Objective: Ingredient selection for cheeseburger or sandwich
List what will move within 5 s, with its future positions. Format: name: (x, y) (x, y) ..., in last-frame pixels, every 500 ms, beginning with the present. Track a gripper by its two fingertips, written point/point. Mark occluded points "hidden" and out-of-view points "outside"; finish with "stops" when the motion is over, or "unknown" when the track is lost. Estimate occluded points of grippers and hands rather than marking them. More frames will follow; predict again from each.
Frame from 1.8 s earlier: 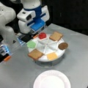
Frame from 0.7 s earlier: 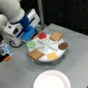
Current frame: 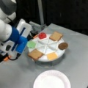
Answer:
gripper: (25, 49)/(31, 38) (22, 51)/(26, 40) (23, 53)/(26, 41) (26, 57)/(28, 45) (28, 61)/(29, 49) (28, 61)/(28, 50) (30, 59)/(30, 49) (33, 59)/(32, 48) (34, 58)/(34, 48) (34, 58)/(33, 48) (34, 56)/(34, 51)

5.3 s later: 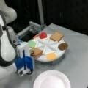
bread slice: (36, 52) (35, 53) (34, 55) (33, 57) (33, 60) (36, 64) (41, 69) (47, 74) (50, 79) (52, 81) (52, 83)
gripper: (34, 54)/(34, 52) (34, 54)/(33, 53) (31, 57)/(31, 55) (30, 59)/(30, 57) (29, 62)/(30, 60) (32, 66)/(33, 63) (37, 69)/(38, 67) (45, 75)/(46, 73) (48, 79)/(49, 76) (50, 81)/(51, 79) (50, 83)/(51, 81)

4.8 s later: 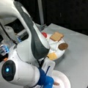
bread slice: (52, 82) (52, 83) (52, 84) (52, 84) (52, 84) (54, 83) stops
gripper: (50, 82)/(51, 80) (50, 83)/(51, 81) (50, 83)/(51, 81) (50, 84)/(50, 82) (50, 84)/(51, 82) (50, 84)/(51, 81) outside/(53, 76) outside/(51, 76) (42, 85)/(49, 71) (38, 71)/(48, 59) (35, 60)/(45, 50)

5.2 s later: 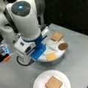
gripper: (33, 58)/(43, 49) (35, 51)/(44, 42) (38, 49)/(47, 41) (41, 45)/(49, 39) (41, 45)/(48, 39) (41, 46)/(48, 40) (43, 46)/(49, 40) (43, 47)/(50, 41) (43, 47)/(49, 42) (42, 48)/(49, 42) (42, 48)/(49, 42)

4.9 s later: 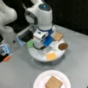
bread slice: (57, 37) (57, 37) (57, 37) (56, 36) (56, 36) (55, 36) (53, 35) (52, 35) (51, 35) (50, 35) (47, 35)
green lettuce leaf: (31, 44) (31, 44) (31, 44) (31, 45) (31, 45) (31, 46) (30, 47) (30, 48) (30, 49) (31, 50) (31, 52)
red tomato slice: hidden hidden hidden hidden hidden hidden (39, 37) (38, 38) (37, 38) (36, 38) (35, 40)
brown burger patty: (63, 46) (63, 46) (63, 46) (63, 46) (63, 46) (63, 45) (63, 43) (62, 42) (62, 42) (62, 41) (60, 40)
yellow cheese slice: (51, 56) (51, 56) (51, 56) (52, 56) (53, 56) (53, 56) (56, 55) (57, 54) (57, 54) (58, 53) (60, 52)
gripper: (42, 48)/(49, 42) (43, 49)/(50, 43) (43, 49)/(50, 43) (43, 49)/(49, 43) (44, 50)/(49, 43) (44, 50)/(49, 43) (45, 51)/(48, 43) (45, 50)/(47, 42) (45, 50)/(47, 42) (45, 50)/(47, 42) (46, 50)/(46, 42)

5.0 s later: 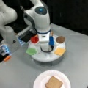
bread slice: (47, 35) (45, 35) (44, 35) (42, 36) (41, 36) (41, 36) stops
green lettuce leaf: (31, 52) (32, 53) (34, 54) (35, 55) (36, 56) (36, 56) stops
red tomato slice: (35, 40) (33, 41) (33, 42) (32, 44) (31, 44) (31, 45) stops
brown burger patty: (60, 40) (59, 39) (58, 38) (57, 37) (56, 36) (55, 36) stops
yellow cheese slice: (60, 52) (61, 50) (61, 49) (62, 47) (62, 47) (62, 46) stops
gripper: (46, 50)/(46, 42) (47, 50)/(45, 42) (47, 50)/(45, 42) (48, 50)/(44, 43) (48, 50)/(43, 43) (48, 50)/(43, 43) (48, 50)/(44, 43) (48, 49)/(45, 42) (48, 48)/(45, 40) (47, 46)/(44, 39) (44, 42)/(45, 35)

